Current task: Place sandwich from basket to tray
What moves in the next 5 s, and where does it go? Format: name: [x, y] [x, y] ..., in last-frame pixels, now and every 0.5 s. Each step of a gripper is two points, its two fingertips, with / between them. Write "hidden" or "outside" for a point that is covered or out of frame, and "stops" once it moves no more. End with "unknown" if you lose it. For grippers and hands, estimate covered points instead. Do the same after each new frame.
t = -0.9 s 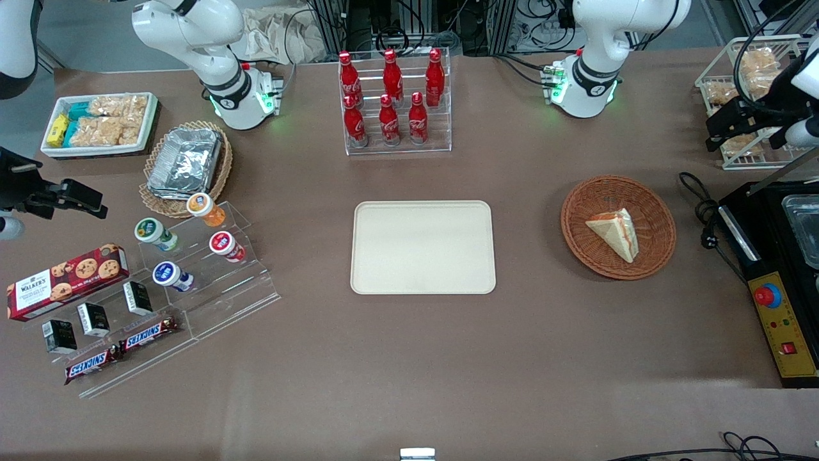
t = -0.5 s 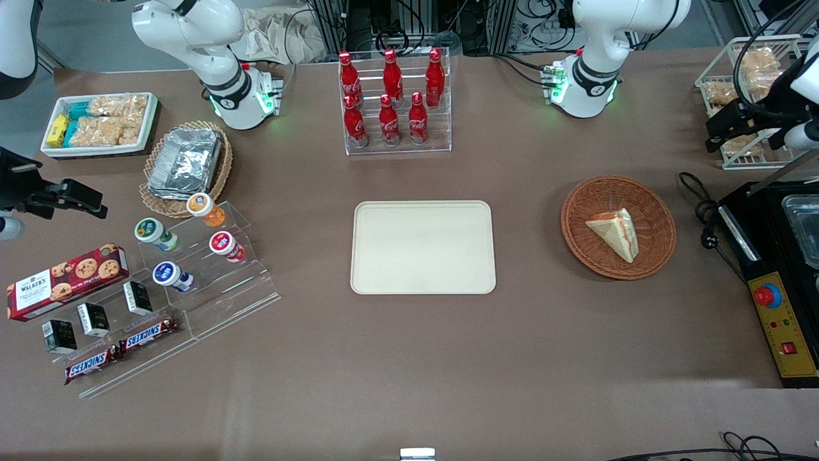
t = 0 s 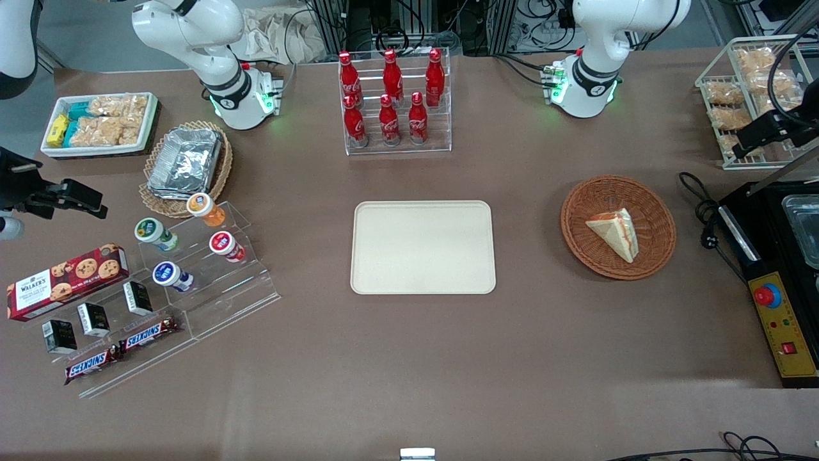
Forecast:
triangular sandwich: [616, 233] [616, 233] [616, 233] [616, 233] [616, 233] [616, 233] [616, 233] [618, 231] [627, 214] [636, 197] [633, 188]
gripper: [737, 154]/[788, 144] [730, 176]/[766, 152] [678, 198]/[703, 172] [635, 223]/[658, 196] [618, 233]/[638, 208] [614, 231]/[633, 207] [609, 233]/[627, 211] [613, 229]/[621, 220] [622, 223]/[628, 217] [654, 193]/[663, 187] [619, 168]/[631, 164]

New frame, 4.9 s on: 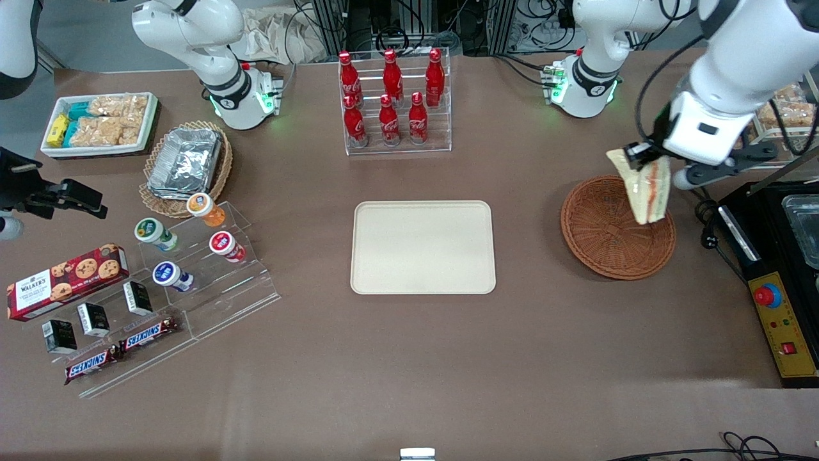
triangular sandwich: [644, 183] [584, 208] [525, 234] [477, 255] stops
gripper: [634, 169]/[646, 164] [538, 184]/[550, 182] [481, 224]/[491, 223] [473, 237]/[482, 236] [470, 244]/[479, 244] [463, 246]/[485, 246] [454, 250]/[489, 248] [460, 240]/[500, 230] [510, 213]/[553, 196] [614, 163]/[663, 153] [658, 150]/[710, 149]

